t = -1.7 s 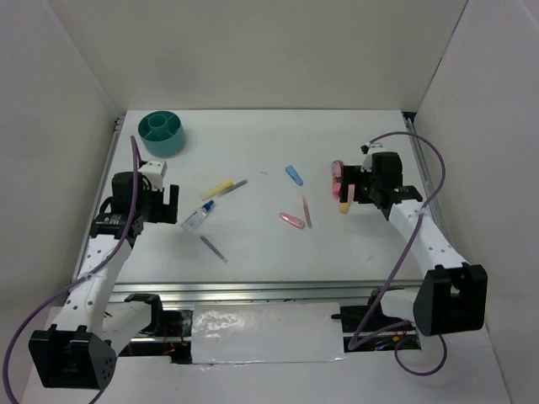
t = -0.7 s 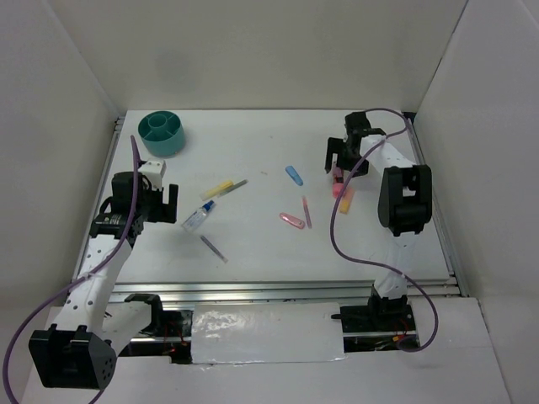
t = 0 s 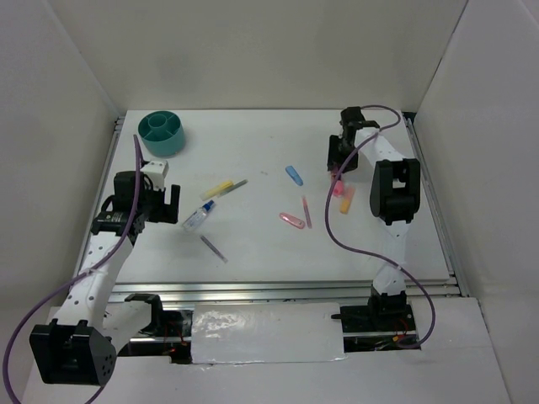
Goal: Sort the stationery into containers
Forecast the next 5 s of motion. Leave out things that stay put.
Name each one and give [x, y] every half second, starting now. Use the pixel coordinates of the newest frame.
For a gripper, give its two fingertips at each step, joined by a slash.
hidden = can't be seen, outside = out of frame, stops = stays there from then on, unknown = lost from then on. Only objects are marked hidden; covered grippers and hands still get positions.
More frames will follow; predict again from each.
pink-capped clear tube: [337, 177] [317, 172] [295, 188] [279, 215] [271, 230] [267, 234] [268, 236] [245, 189] [196, 131] [165, 107] [149, 99]
robot's left gripper: [149, 205]/[177, 209] [157, 200]/[183, 211] [190, 179]/[201, 207] [269, 231]/[257, 251] [278, 240]/[263, 256] [277, 243]/[265, 255] [278, 242]/[269, 251] [267, 188]/[271, 205] [189, 110]/[202, 114] [141, 82]/[153, 82] [137, 87]/[149, 87]
robot's right gripper: [329, 170]/[342, 172] [323, 172]/[336, 172] [283, 177]/[294, 179] [271, 206]/[281, 210] [260, 221]/[271, 224] [257, 224]/[268, 227] [256, 225]/[269, 228] [302, 165]/[317, 175] [324, 164]/[337, 177] [322, 167]/[335, 180] [319, 170]/[332, 183]

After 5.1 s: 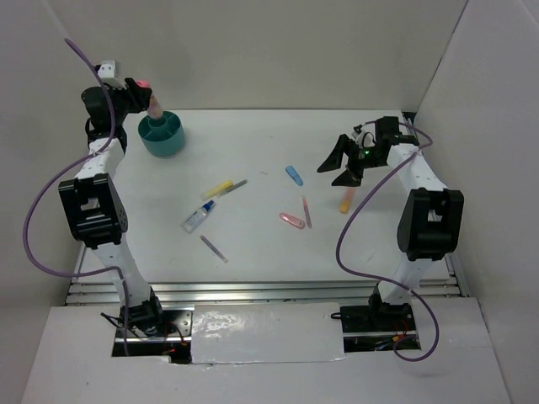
pink-capped clear tube: [150, 100] [153, 108] [153, 109] [156, 120] hidden hidden [157, 127] stops
clear spray bottle with blue cap: [198, 216] [198, 216] [198, 216] [198, 216] [198, 216] [198, 216] [198, 216] [198, 217] [197, 215] [143, 159] [118, 119]
robot's left gripper: [137, 88]/[149, 88] [140, 98]/[152, 98] [140, 98]/[152, 98] [141, 103]/[155, 102] [150, 103]/[160, 104] [209, 181]/[215, 188] [204, 203]/[211, 211] [199, 206]/[207, 214] [197, 218]/[203, 224] [153, 139]/[162, 143] [118, 111]/[127, 112]
robot's right gripper: [318, 171]/[331, 183] [317, 173]/[331, 186] [315, 174]/[329, 186] [315, 175]/[329, 186] [316, 175]/[331, 186] [320, 180]/[336, 190] [320, 184]/[337, 193] [316, 187]/[332, 195] stops

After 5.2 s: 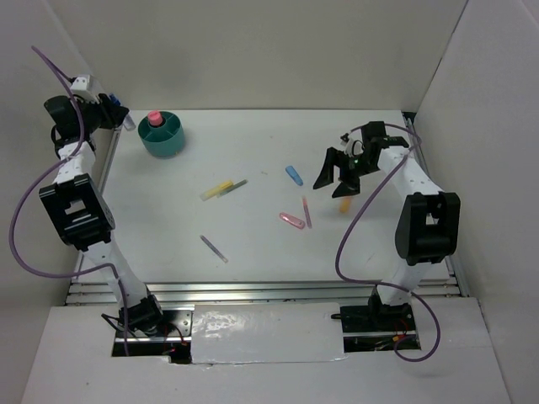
clear spray bottle with blue cap: [123, 113] [134, 112] [140, 121] [145, 132] stops
orange highlighter: [347, 199] [347, 199] [347, 199] [347, 199] [347, 199] [347, 199] [346, 199] [337, 198] [294, 212] [276, 229] [269, 235]
robot's left gripper: [119, 107]/[128, 108] [129, 106]/[138, 108] [135, 113]/[143, 115] [131, 112]/[148, 115] [127, 94]/[144, 105] [182, 182]/[197, 200] [188, 180]/[203, 201] [214, 191]/[218, 218] [263, 223]/[251, 242] [280, 235]/[265, 250] [278, 240]/[273, 244]
robot's right gripper: [314, 188]/[331, 196] [309, 191]/[327, 199] [309, 192]/[327, 199] [309, 192]/[327, 200] [319, 190]/[339, 194] [341, 199]/[362, 201] [341, 198]/[356, 200] [335, 192]/[341, 193] [286, 204]/[290, 205] [269, 223]/[274, 223] [263, 229]/[268, 229]

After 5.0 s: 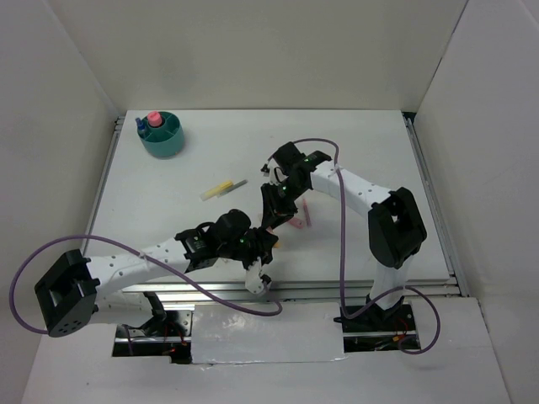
orange highlighter: [269, 235] [266, 232] [199, 141] [158, 127] [154, 124] [153, 121] [156, 129] [155, 140] hidden hidden [155, 140]
robot's left gripper: [278, 240]/[274, 244] [274, 236]/[272, 241] [199, 126]/[203, 131] [153, 113]/[157, 115] [152, 113]/[155, 116] [151, 111]/[155, 114] [147, 109]/[158, 118] [161, 99]/[172, 111] [205, 172]/[211, 182] [211, 176]/[216, 185] [221, 175]/[227, 185]
robot's right gripper: [263, 229]/[268, 229] [261, 206]/[280, 206] [314, 178]/[330, 187] [310, 179]/[326, 188] [305, 184]/[321, 192] [301, 188]/[318, 195] [300, 189]/[317, 196] [302, 187]/[320, 192] [303, 190]/[321, 195] [300, 191]/[318, 196] [300, 193]/[318, 198]

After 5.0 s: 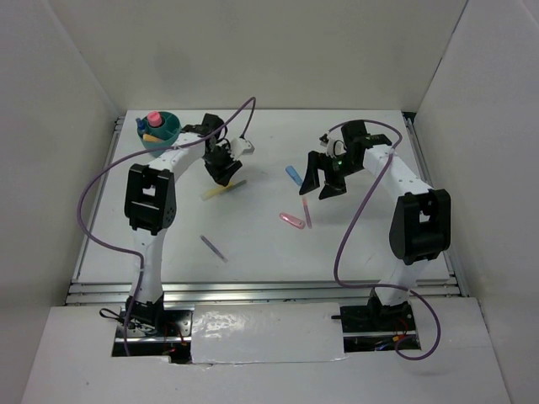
yellow highlighter: [216, 190] [216, 191] [207, 180] [188, 157] [169, 135] [162, 129] [158, 124] [154, 120] [169, 127] [222, 157] [239, 162]
robot's left gripper: [221, 175]/[227, 185] [223, 178]/[229, 187] [221, 180]/[224, 185] [202, 163]/[206, 167] [165, 119]/[171, 123] [160, 115]/[166, 119] [155, 115]/[161, 117] [150, 109]/[157, 111] [149, 110]/[160, 111] [135, 108]/[152, 109] [146, 114]/[161, 121]
robot's right gripper: [300, 193]/[318, 198] [300, 193]/[318, 198] [300, 193]/[318, 198] [300, 195]/[318, 199] [300, 195]/[318, 200] [298, 198]/[316, 202] [296, 198]/[314, 202] [292, 203]/[310, 205] [291, 203]/[310, 206] [296, 199]/[314, 203] [292, 177]/[308, 175]

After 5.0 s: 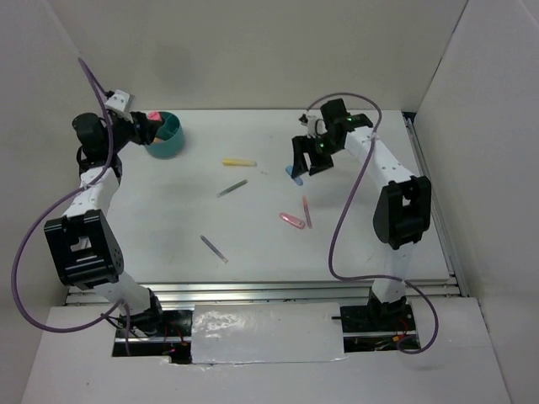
yellow highlighter: [239, 162] [239, 163] [239, 163] [238, 162] [237, 160] [237, 159] [239, 161] [240, 167] [239, 168] [232, 172] hidden
robot's left gripper: [146, 114]/[161, 121] [204, 132]/[210, 142] [233, 164]/[236, 175] [225, 161]/[228, 170] [227, 155]/[230, 166] [232, 142]/[236, 156] [234, 146]/[239, 159] [228, 166]/[230, 177] [233, 166]/[234, 171] [216, 168]/[217, 173] [146, 132]/[146, 139]
robot's right gripper: [292, 177]/[308, 175] [278, 184]/[291, 178] [306, 188]/[320, 185] [304, 190]/[318, 187] [305, 194]/[319, 192] [309, 194]/[322, 193] [309, 194]/[323, 193] [309, 194]/[322, 193] [309, 194]/[322, 193] [309, 195]/[322, 194] [303, 198]/[315, 196]

